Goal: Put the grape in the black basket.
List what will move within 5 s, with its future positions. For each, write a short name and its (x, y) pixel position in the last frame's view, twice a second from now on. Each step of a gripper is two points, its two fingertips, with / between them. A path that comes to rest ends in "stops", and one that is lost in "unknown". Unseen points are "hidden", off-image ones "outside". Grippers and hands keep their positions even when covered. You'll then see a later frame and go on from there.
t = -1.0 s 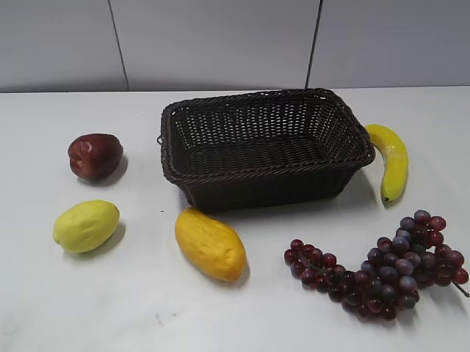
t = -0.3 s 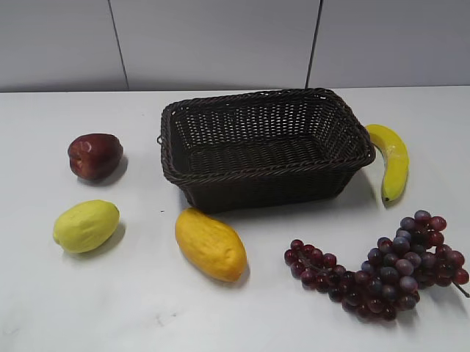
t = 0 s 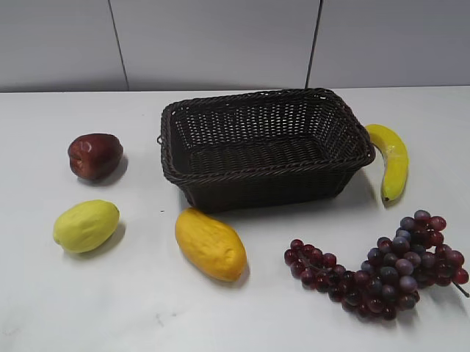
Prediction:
bunch of dark red grapes: (383, 270) (383, 270) (383, 270) (383, 270) (378, 270) (364, 241) (390, 69) (367, 0) (279, 62) (273, 134) (290, 150)
robot's right gripper: outside outside outside (433, 214)/outside (403, 246)/(445, 247) (419, 224)/(425, 224) outside outside (287, 3)/(291, 5) (267, 122)/(285, 124) (303, 89)/(335, 81)

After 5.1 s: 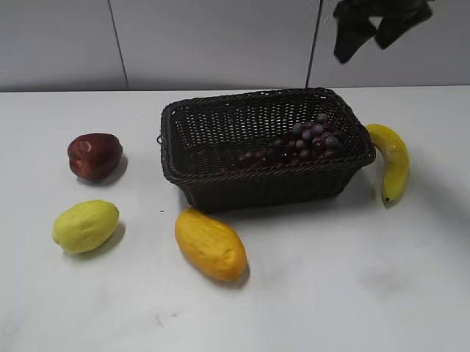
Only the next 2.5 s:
robot's right gripper: (327, 60)/(362, 48) (407, 28)/(450, 27) (460, 94)/outside outside outside outside

